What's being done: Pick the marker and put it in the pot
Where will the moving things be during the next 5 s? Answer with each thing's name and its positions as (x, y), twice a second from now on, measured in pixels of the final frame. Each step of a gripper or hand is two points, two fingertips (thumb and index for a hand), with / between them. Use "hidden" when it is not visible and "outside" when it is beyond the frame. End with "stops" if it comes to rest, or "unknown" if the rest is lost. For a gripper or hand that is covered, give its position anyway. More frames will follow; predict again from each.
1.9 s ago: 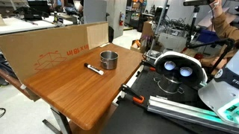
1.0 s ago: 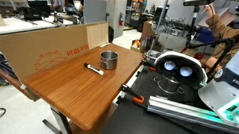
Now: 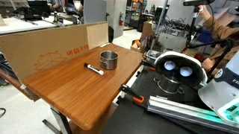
human hand on the left: (201, 7)/(198, 9) (193, 10)/(189, 11) (188, 15)/(183, 17) (181, 24)/(177, 26) (180, 32)/(176, 34) (181, 40)/(176, 42) (183, 46)/(179, 48) (187, 51)/(183, 53) (190, 53)/(186, 55) (191, 54)/(187, 56) (192, 55)/(188, 56)
gripper: outside outside outside outside (99, 9)/(90, 14) (90, 26)/(81, 33) (90, 41)/(82, 50) (89, 54)/(82, 64) (91, 60)/(84, 70) (93, 62)/(86, 73) (92, 65)/(87, 73)

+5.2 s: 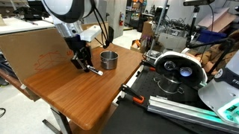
black and white marker: (93, 69) (94, 69) (87, 68) (79, 67) (80, 54) (92, 36) (100, 38) (101, 44) (104, 51) (106, 54) (107, 55)
human hand on the left: (193, 54)/(188, 56) (191, 52)/(187, 54) (190, 45)/(186, 48) (190, 39)/(185, 41) (191, 30)/(186, 32) (192, 29)/(186, 31) (195, 35)/(190, 36) (197, 37)/(192, 38) (199, 39)/(193, 41) stops
gripper: (91, 66)/(88, 71) (90, 67)/(89, 69) (86, 66)/(84, 69) (74, 65)/(72, 67) (74, 51)/(71, 53) (86, 32)/(84, 34) (94, 34)/(92, 35) (95, 39)/(93, 40) (98, 45)/(97, 47) (105, 46)/(103, 48) (108, 44)/(102, 51)

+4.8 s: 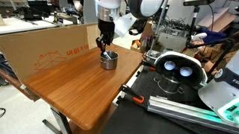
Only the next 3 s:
human hand on the left: (198, 39)/(193, 42) (198, 37)/(193, 39) (198, 26)/(193, 28) (196, 19)/(191, 21) (200, 46)/(195, 48) (206, 59)/(201, 62) (215, 60)/(210, 62)
human hand on the right: (207, 62)/(204, 65) (207, 62)/(204, 65) (207, 62)/(204, 65) (207, 62)/(204, 65) (209, 63)/(205, 66) (215, 64)/(211, 68) outside
gripper: (107, 45)/(103, 50) (105, 45)/(97, 56) (103, 43)/(95, 52) (106, 28)/(99, 35) (110, 22)/(104, 28) stops

